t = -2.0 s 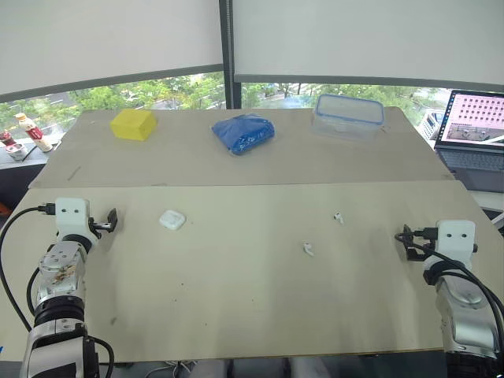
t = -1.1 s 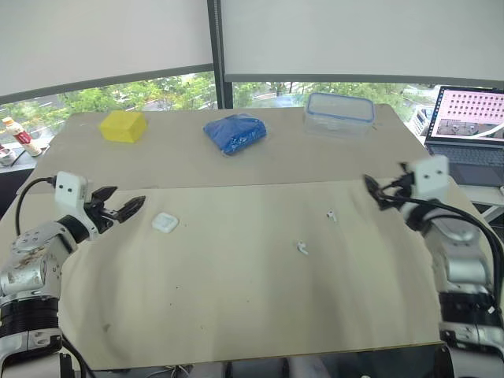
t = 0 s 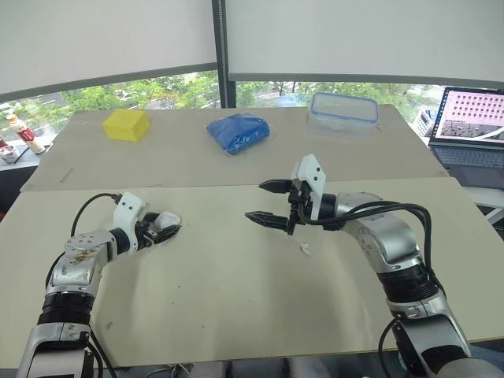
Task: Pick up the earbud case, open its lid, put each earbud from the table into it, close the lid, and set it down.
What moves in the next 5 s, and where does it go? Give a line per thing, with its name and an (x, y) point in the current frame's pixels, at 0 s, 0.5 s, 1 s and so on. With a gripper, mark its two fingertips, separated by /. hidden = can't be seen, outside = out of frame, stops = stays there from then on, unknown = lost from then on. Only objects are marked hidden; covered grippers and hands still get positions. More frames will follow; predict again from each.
white earbud case: (169, 221) (182, 176) (238, 154) (242, 160) (242, 160) (266, 149) (266, 179) (263, 189) (259, 190) (256, 189) (254, 188)
white earbud: hidden (340, 218) (335, 215) (335, 215) (335, 215) (335, 215) (328, 213) hidden hidden hidden hidden
left gripper: (160, 214)/(180, 226) (176, 164)/(192, 187) (240, 136)/(244, 171) (243, 143)/(243, 178) (243, 143)/(245, 177) (235, 138)/(247, 180) (243, 153)/(250, 183) (249, 159)/(252, 188) (251, 167)/(252, 195) (253, 174)/(252, 200) (252, 180)/(251, 196)
right gripper: (245, 214)/(259, 186) (252, 193)/(269, 170) (230, 176)/(251, 160) (224, 173)/(247, 159) (227, 172)/(246, 163) (253, 160)/(270, 154) (259, 188)/(272, 176) (258, 198)/(268, 184) (255, 199)/(265, 185) (253, 197)/(263, 183) (251, 196)/(262, 183)

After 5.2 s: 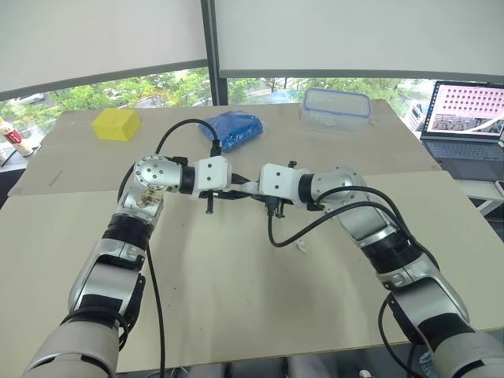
white earbud case: (254, 188) (240, 180) (246, 188) (251, 196) (254, 200) (252, 199) (252, 200) (254, 203) (254, 203) (246, 193) (208, 152)
left gripper: (251, 182)/(251, 195) (236, 177)/(243, 188) (241, 185)/(248, 196) (246, 194)/(253, 204) (248, 198)/(256, 209) (247, 198)/(255, 208) (246, 199)/(254, 209) (248, 202)/(256, 213) (248, 202)/(256, 213) (241, 194)/(249, 203) (204, 157)/(216, 162)
right gripper: (250, 196)/(262, 183) (268, 195)/(283, 165) (265, 188)/(283, 159) (262, 182)/(283, 153) (259, 182)/(280, 153) (254, 189)/(274, 160) (255, 187)/(276, 159) (263, 179)/(285, 153) (260, 196)/(279, 167) (271, 188)/(292, 164) (295, 236)/(318, 217)

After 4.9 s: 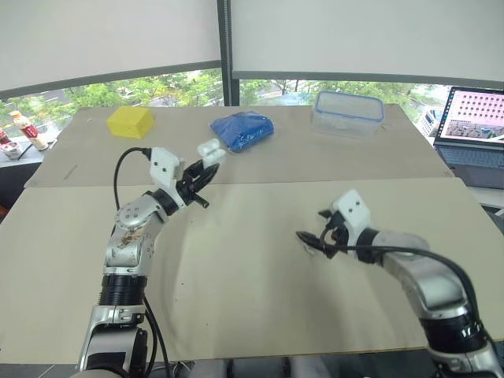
white earbud case: (212, 154) (192, 145) (193, 147) (196, 150) (196, 154) (193, 159) (197, 160) (243, 155) (251, 156) stops
white earbud: (308, 248) (308, 248) (308, 248) (342, 253) (381, 268) (410, 284) (387, 270) (249, 163) (246, 139) (248, 152) (248, 153)
white earbud: hidden (338, 215) (339, 217) (340, 218) (341, 219) (342, 220) (335, 218) (348, 220) hidden hidden hidden
left gripper: (208, 158)/(219, 164) (187, 150)/(202, 153) (188, 153)/(203, 155) (192, 155)/(206, 158) (192, 159)/(206, 163) (189, 164)/(203, 167) (193, 165)/(206, 169) (238, 161)/(249, 168) (249, 161)/(261, 167) stops
right gripper: (296, 232)/(318, 213) (292, 250)/(317, 235) (298, 252)/(315, 241) (338, 256)/(342, 250) (377, 272)/(379, 260) (408, 290)/(406, 271) (383, 274)/(385, 266) (244, 165)/(252, 158) (240, 140)/(248, 136) (244, 150)/(252, 148) (245, 150)/(253, 148)

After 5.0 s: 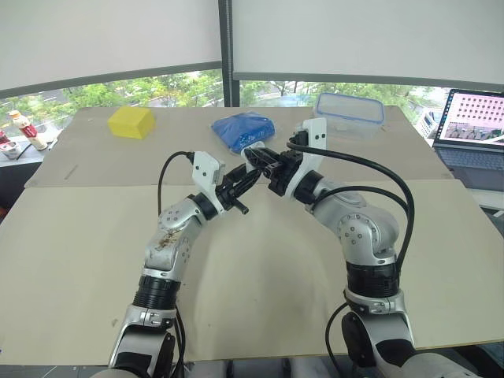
white earbud case: (253, 156) (255, 159) (245, 157) (236, 156) (232, 157) (232, 157) (232, 157) (232, 160) (231, 167) stops
white earbud: (248, 153) (247, 158) (240, 158) (234, 159) (231, 160) (230, 160) (230, 160) (231, 163) (229, 170) stops
white earbud: hidden hidden hidden (343, 219) (341, 218) (340, 218) (341, 221) (354, 238) (395, 275) (399, 278) (402, 280)
left gripper: (249, 162)/(261, 169) (250, 165)/(261, 173) (240, 162)/(252, 169) (231, 160)/(243, 165) (227, 161)/(240, 166) (227, 161)/(239, 166) (227, 161)/(240, 167) (227, 165)/(240, 170) (225, 172)/(238, 178) stops
right gripper: (245, 150)/(253, 148) (242, 154)/(256, 150) (280, 151)/(295, 148) (314, 157)/(329, 153) (330, 196)/(344, 190) (333, 216)/(346, 209) (337, 220)/(342, 217) (349, 238)/(354, 234) (391, 280)/(392, 270) (395, 283)/(395, 265) (399, 285)/(398, 268)

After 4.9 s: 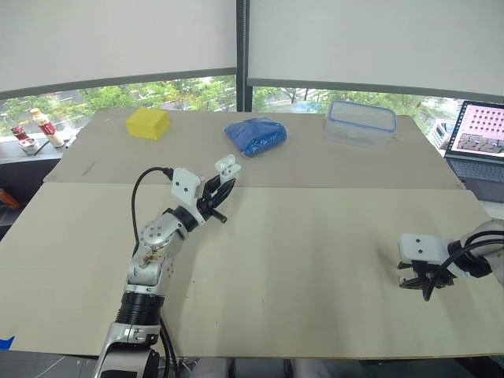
white earbud case: (228, 169) (228, 169) (240, 172) (251, 171) (256, 171) (258, 173) (260, 175) (260, 173) (270, 186) (280, 198) (270, 204)
white earbud: (226, 172) (226, 172) (238, 174) (248, 173) (253, 172) (255, 175) (256, 176) (256, 175) hidden hidden hidden
white earbud: (402, 280) (401, 279) (318, 183) (277, 144) (267, 152) (266, 161) (267, 165) (265, 170) hidden hidden hidden
left gripper: (223, 173)/(235, 179) (223, 173)/(235, 179) (235, 176)/(247, 183) (245, 175)/(257, 182) (250, 174)/(262, 181) (253, 176)/(265, 183) (254, 178)/(266, 186) (254, 177)/(266, 184) (263, 187)/(275, 195) (272, 197)/(283, 206) (265, 203)/(277, 211)
right gripper: (399, 286)/(398, 267) (398, 283)/(398, 273) (313, 186)/(319, 179) (270, 145)/(279, 140) (261, 153)/(269, 148) (261, 159)/(270, 154) (262, 164)/(270, 159) (261, 166)/(277, 158) (262, 168)/(276, 162) (263, 170)/(275, 166) (273, 193)/(285, 179)

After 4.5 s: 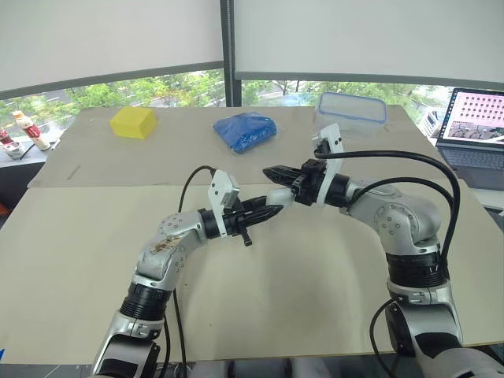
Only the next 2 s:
white earbud case: (280, 198) (270, 204) (260, 209) stops
left gripper: (272, 197)/(283, 206) (265, 203)/(277, 211) (257, 210)/(270, 215) (228, 202)/(244, 212) (167, 175)/(191, 197)
right gripper: (263, 170)/(275, 166) (273, 193)/(285, 179) (284, 216)/(296, 193) (296, 226)/(309, 197) (311, 217)/(324, 187)

